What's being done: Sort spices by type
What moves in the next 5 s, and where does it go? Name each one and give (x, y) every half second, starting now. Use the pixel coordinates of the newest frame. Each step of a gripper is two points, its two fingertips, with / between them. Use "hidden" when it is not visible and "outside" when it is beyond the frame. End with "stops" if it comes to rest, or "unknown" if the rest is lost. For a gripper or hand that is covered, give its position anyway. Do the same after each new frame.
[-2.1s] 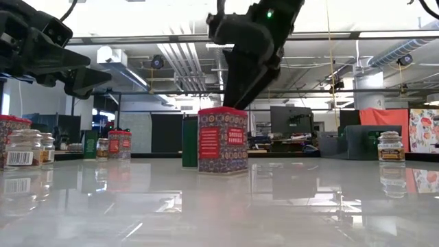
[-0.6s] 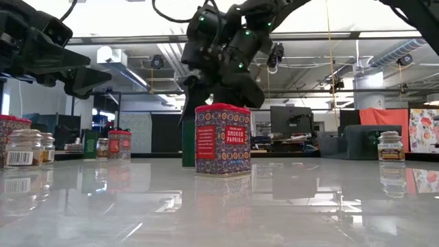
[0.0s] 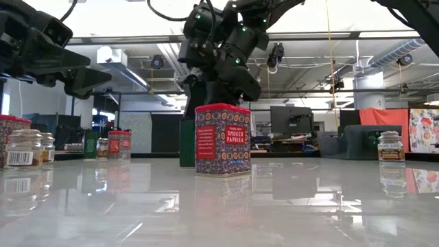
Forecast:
green black pepper tin: (196, 143) (198, 142) (199, 142) (200, 139) (230, 128) (301, 113) (333, 119) (336, 131) (336, 143) stops
robot's right gripper: (196, 128)/(185, 126) (196, 127)/(193, 128) (200, 123)/(198, 127) (203, 126)/(201, 129) (216, 85)/(215, 89) (303, 89)/(309, 88) (326, 111)/(334, 111) (331, 123)/(339, 122) (331, 132)/(340, 131) stops

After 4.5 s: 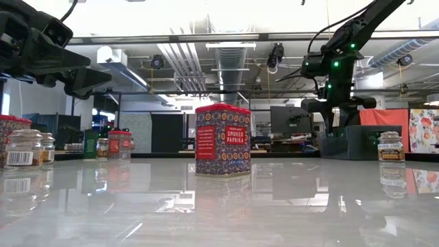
robot's left gripper: (110, 79)/(90, 66) (110, 79)/(90, 66) (110, 79)/(90, 66) (110, 79)/(90, 66) (110, 79)/(90, 66) (113, 43)/(93, 21) (108, 4)/outside (90, 72)/(105, 63) (71, 82)/(93, 80) (85, 120)/(106, 120) (80, 127)/(101, 129)
robot's right gripper: (330, 133)/(340, 132) (329, 134)/(339, 133) (329, 133)/(340, 132) (324, 119)/(339, 118) (275, 65)/(286, 73) (255, 53)/(257, 58) (260, 42)/(258, 50) (264, 0)/(260, 19) outside/(253, 12) (259, 16)/(256, 27) (262, 23)/(257, 32)

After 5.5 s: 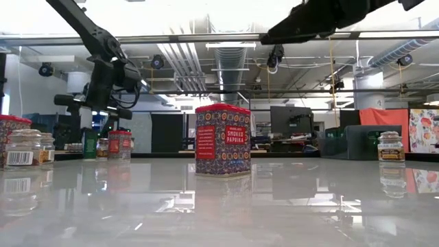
green black pepper tin: (91, 145) (94, 145) (99, 138) (134, 110) (195, 93) (242, 116) (267, 131) (268, 139) stops
robot's left gripper: (77, 134)/(98, 138) (86, 137)/(99, 139) (88, 133)/(98, 135) (130, 104)/(140, 104) (197, 78)/(204, 76) (245, 106)/(250, 106) (260, 115)/(268, 115) (260, 124)/(268, 124) (253, 71)/(264, 65) (212, 57)/(218, 41) (186, 74)/(187, 60)
robot's right gripper: (268, 36)/(261, 42) (269, 40)/(262, 45) (271, 44)/(264, 48) (272, 44)/(263, 47) (306, 31)/(284, 33) (338, 53)/(313, 56) (336, 57)/(314, 59) (336, 56)/(312, 58) (320, 40)/(293, 46) (268, 86)/(258, 85) (269, 125)/(257, 121)

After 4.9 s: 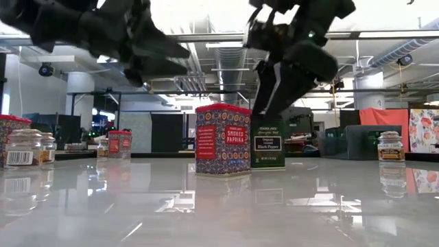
green black pepper tin: (267, 142) (267, 142) (268, 117) (283, 80) (309, 64) (326, 76) (338, 95) (341, 108) (345, 131) (346, 140) (346, 142)
robot's left gripper: (188, 71)/(189, 57) (185, 80)/(186, 68) (190, 69)/(195, 60) (191, 69)/(195, 60) (197, 53)/(201, 46) (185, 51)/(185, 46) (179, 49)/(178, 42) (180, 55)/(180, 47) stops
robot's right gripper: (266, 120)/(255, 116) (265, 135)/(257, 132) (265, 126)/(262, 126) (280, 66)/(279, 69) (308, 57)/(313, 59) (326, 68)/(333, 68) (338, 92)/(345, 91) (337, 104)/(345, 102) (339, 117)/(347, 114) (343, 129)/(351, 126) (343, 131)/(351, 127)

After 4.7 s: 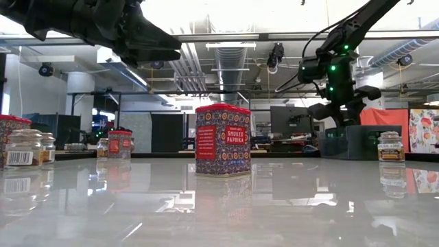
robot's left gripper: (180, 55)/(181, 47) (180, 56)/(181, 47) (180, 55)/(181, 47) (181, 55)/(181, 46) (181, 55)/(181, 46) (181, 58)/(181, 50) (150, 77)/(152, 72) (84, 94)/(93, 94) (49, 111)/(61, 116) (39, 118)/(52, 125) outside/(10, 139)
robot's right gripper: (343, 130)/(351, 127) (343, 131)/(351, 128) (343, 133)/(353, 129) (343, 133)/(352, 130) (340, 128)/(352, 124) (320, 103)/(331, 100) (296, 59)/(304, 63) (307, 50)/(309, 55) (312, 44)/(311, 48) stops

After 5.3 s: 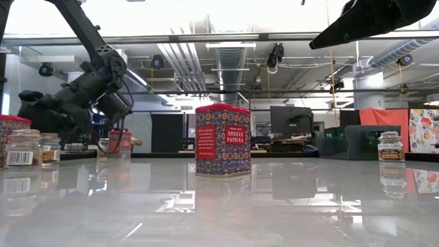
green black pepper tin: (38, 143) (67, 128) (141, 99) (182, 101) (199, 114) (190, 123) (189, 130) (189, 139) (198, 142) stops
robot's left gripper: (7, 137)/(20, 144) (35, 130)/(40, 132) (142, 98)/(147, 98) (183, 96)/(187, 95) (203, 115)/(206, 113) (180, 124)/(181, 122) (186, 130)/(187, 128) (186, 137)/(188, 136) (198, 129)/(200, 128) (224, 73)/(225, 61) (187, 35)/(183, 15)
robot's right gripper: (313, 45)/(310, 47) (314, 43)/(311, 43) (319, 31)/(315, 33) (323, 34)/(319, 35) (340, 42)/(333, 44) (343, 40)/(335, 46) (340, 33)/(332, 40) (341, 32)/(331, 40) (350, 32)/(332, 42) (345, 38)/(328, 48) (265, 37)/(263, 49)

